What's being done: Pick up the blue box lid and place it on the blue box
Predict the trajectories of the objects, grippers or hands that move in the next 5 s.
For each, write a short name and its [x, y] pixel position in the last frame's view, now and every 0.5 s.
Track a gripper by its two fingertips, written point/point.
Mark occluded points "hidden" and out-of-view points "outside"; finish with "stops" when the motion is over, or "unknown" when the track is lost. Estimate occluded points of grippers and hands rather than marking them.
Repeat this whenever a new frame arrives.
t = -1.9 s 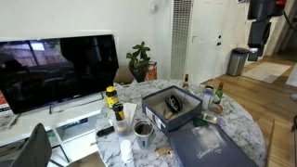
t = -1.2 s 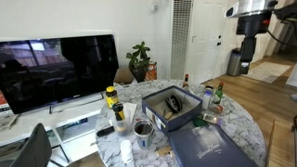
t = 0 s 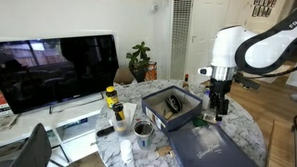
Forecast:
gripper: [212, 109]/[218, 120] [208, 111]/[216, 122] [207, 121]/[218, 132] [202, 125]/[212, 136] [199, 128]/[208, 139] [198, 130]/[208, 140] [198, 129]/[208, 139] [199, 126]/[208, 136] [198, 126]/[207, 135] [197, 127]/[206, 136] [197, 130]/[204, 137]

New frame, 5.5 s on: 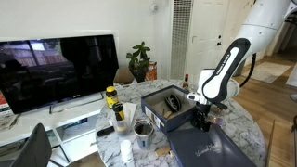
gripper: [198, 130]/[199, 132] [198, 131]/[199, 131] [199, 126]/[200, 126] [203, 124]/[207, 128] [195, 123]/[199, 131] [189, 128]/[191, 136] [184, 129]/[186, 136] [183, 129]/[185, 137] [185, 134]/[188, 141] [185, 134]/[187, 138] [188, 132]/[189, 132]

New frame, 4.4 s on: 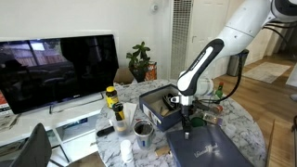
blue box lid: [207, 152] [208, 150] [212, 147] [218, 143] [231, 133] [236, 126] [225, 118] [205, 106] [186, 97] [182, 95] [177, 90]
gripper: [185, 135]/[187, 139] [188, 132]/[188, 133] [191, 128]/[191, 128] [197, 119]/[197, 119] [209, 105]/[209, 105] [210, 99]/[211, 99] [205, 90]/[205, 90] [186, 84]/[186, 84] [170, 79]/[171, 79] [168, 78]/[168, 78] [163, 69]/[164, 69]

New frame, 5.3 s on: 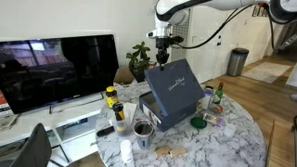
blue box lid: [174, 88] [172, 90] [171, 91] [170, 92] [176, 86] [176, 83] [173, 84] [169, 85] [168, 86] [168, 87] [168, 93]
gripper: [162, 71]/[163, 71] [160, 74]/[160, 75] [159, 75]/[160, 75] [159, 78]/[159, 78] [164, 71]/[165, 71] [164, 66]/[165, 66] [160, 69]/[160, 69] [158, 69]/[158, 70] [158, 71]/[158, 71] [157, 71]/[158, 71] [153, 70]/[156, 71]

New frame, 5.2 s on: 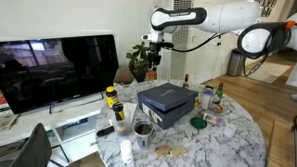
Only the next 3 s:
gripper: [151, 69]/[155, 71] [149, 65]/[154, 68] [151, 59]/[153, 63] [153, 51]/[153, 55] [160, 47]/[162, 48] [168, 39]/[169, 38] [182, 35]/[184, 33]

